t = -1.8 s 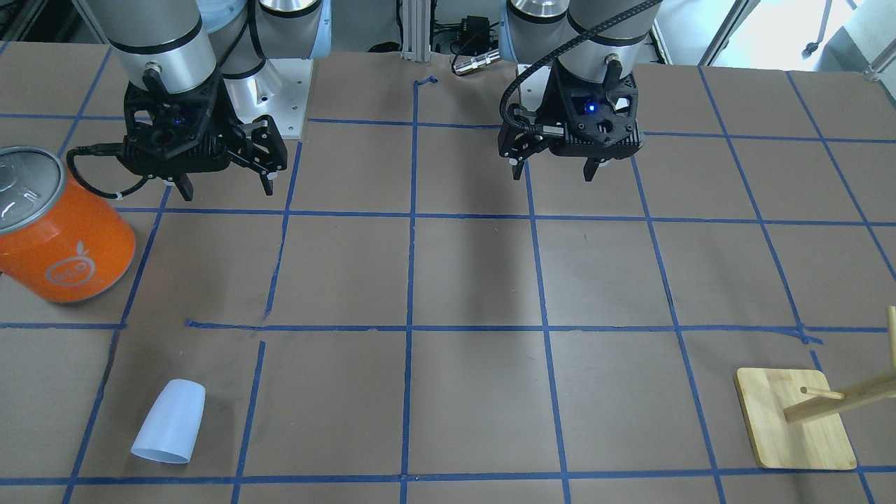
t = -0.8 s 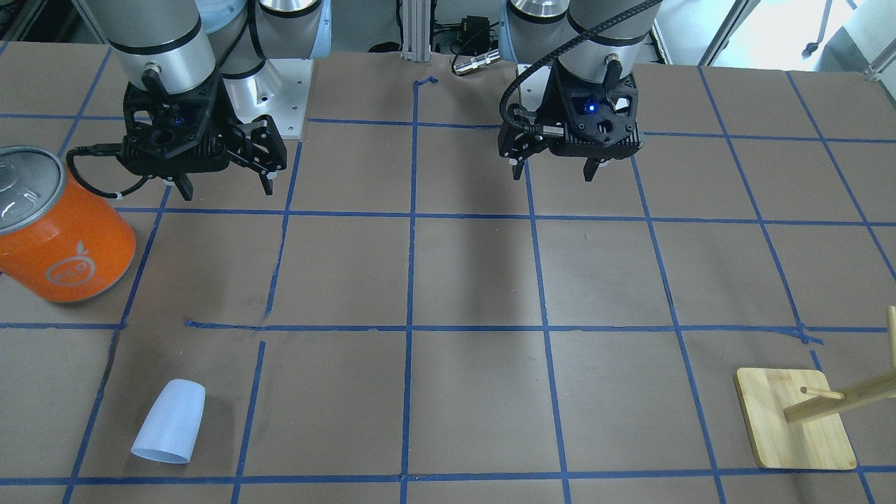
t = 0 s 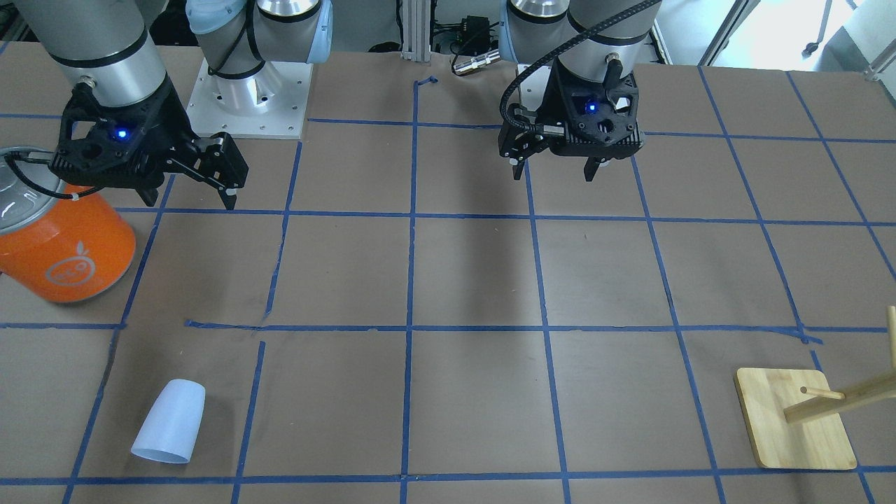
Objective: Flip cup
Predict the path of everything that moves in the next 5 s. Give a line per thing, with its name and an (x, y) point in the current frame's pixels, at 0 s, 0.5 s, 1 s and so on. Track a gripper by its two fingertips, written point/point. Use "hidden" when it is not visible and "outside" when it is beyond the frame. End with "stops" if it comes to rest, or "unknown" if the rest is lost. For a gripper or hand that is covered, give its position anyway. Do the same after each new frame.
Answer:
light blue cup: (171, 421) (171, 421) (171, 421) (171, 421) (171, 421) (171, 422) (173, 424) (175, 425) (223, 430) (278, 435) (357, 399)
robot's right gripper: (230, 205)/(158, 201) (228, 202)/(155, 198) (223, 206)/(150, 201) (204, 280)/(133, 271) (197, 370)/(133, 358) (202, 401)/(147, 383) (209, 420)/(158, 401) (208, 429)/(158, 411) (207, 436)/(160, 426) (298, 419)/(245, 429) (422, 365)/(388, 394)

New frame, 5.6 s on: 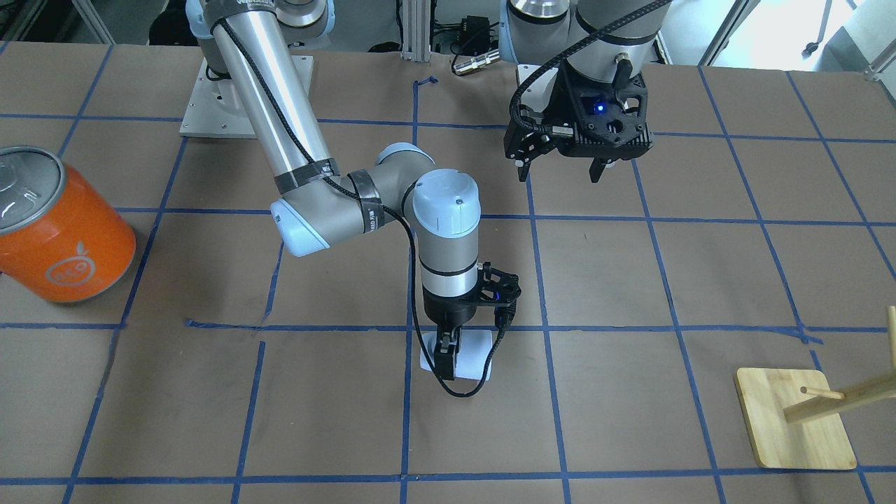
light blue cup: (456, 353) (466, 347) (475, 342) (475, 347) (475, 350) (474, 350) (473, 345) stops
robot's left gripper: (589, 179)/(524, 179) (589, 178)/(524, 178) (589, 178)/(524, 178) (589, 178)/(524, 178) (589, 178)/(524, 178) (589, 178)/(524, 178) (594, 188)/(530, 188) (588, 257)/(528, 253) (576, 317)/(526, 312) (548, 345)/(505, 337) (519, 343)/(484, 337)
robot's right gripper: (454, 339)/(447, 375) (464, 331)/(464, 366) (468, 329)/(469, 364) (471, 323)/(472, 366) (466, 328)/(460, 373) (397, 337)/(365, 384) (284, 329)/(223, 366) (246, 296)/(176, 310) (230, 276)/(160, 276) (228, 286)/(161, 278) (230, 251)/(162, 241)

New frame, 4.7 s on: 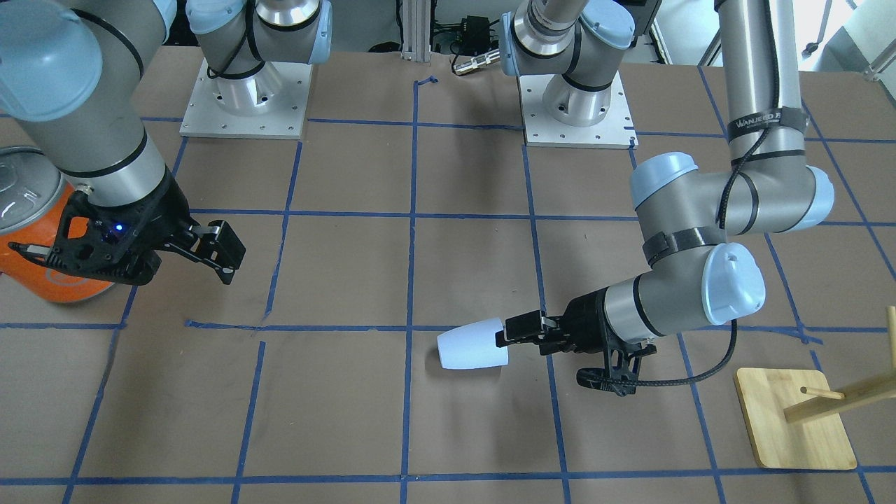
light blue cup: (473, 343) (473, 341) (472, 340) (475, 344) (480, 353) (484, 361) (483, 365) (482, 368) (479, 370) (441, 357) (407, 343)
robot's left gripper: (540, 347)/(499, 340) (504, 338)/(475, 334) (477, 329)/(463, 327) (469, 326)/(467, 326) (474, 341)/(471, 341) (467, 345)/(464, 345) (470, 354)/(467, 355) (464, 354)/(461, 354) (462, 354)/(458, 354) (434, 350)/(431, 350) (372, 326)/(369, 327)
robot's right gripper: (228, 278)/(160, 269) (231, 240)/(162, 230) (230, 224)/(161, 214) (234, 224)/(165, 214) (236, 224)/(168, 215) (236, 223)/(169, 214) (236, 221)/(169, 212) (236, 221)/(169, 212) (238, 221)/(171, 211) stops

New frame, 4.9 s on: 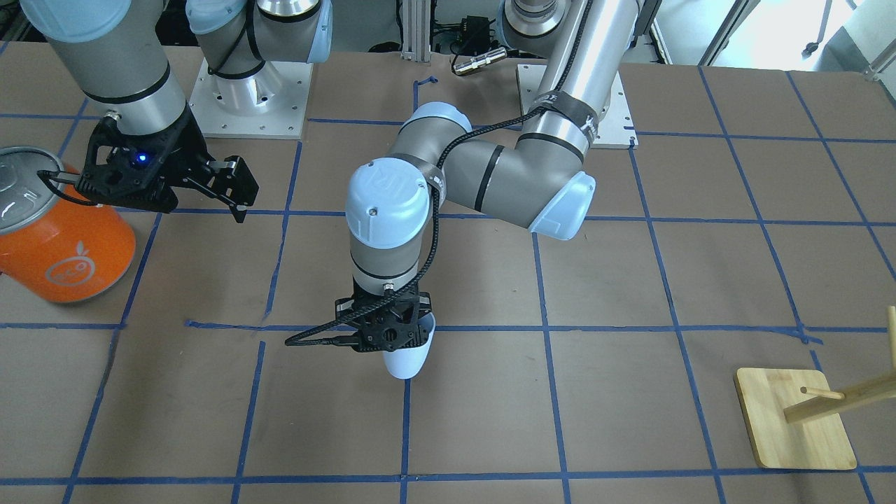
light blue cup: (409, 346) (394, 328) (417, 327) (508, 358) (599, 389) (623, 393) (639, 395) stops
robot's left gripper: (378, 329)/(375, 330) (361, 312)/(358, 313) (364, 312)/(361, 312) (444, 358)/(440, 358) (571, 374)/(567, 375) (617, 370)/(613, 370) (617, 382)/(614, 382) (621, 384)/(618, 384) (646, 382)/(606, 383) (660, 334)/(589, 332) (646, 239)/(573, 235)

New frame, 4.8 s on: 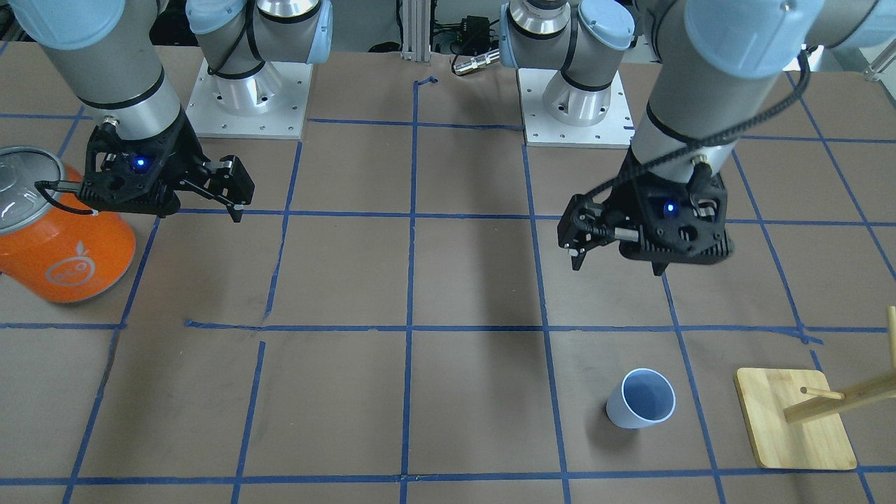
robot's left gripper: (652, 274)/(579, 269) (637, 207)/(567, 203) (635, 193)/(566, 190) (635, 192)/(566, 189) (635, 191)/(566, 189) (635, 191)/(566, 189) (635, 191)/(566, 189) (634, 192)/(565, 189) (634, 192)/(566, 190) (632, 194)/(564, 192) (628, 195)/(560, 194)

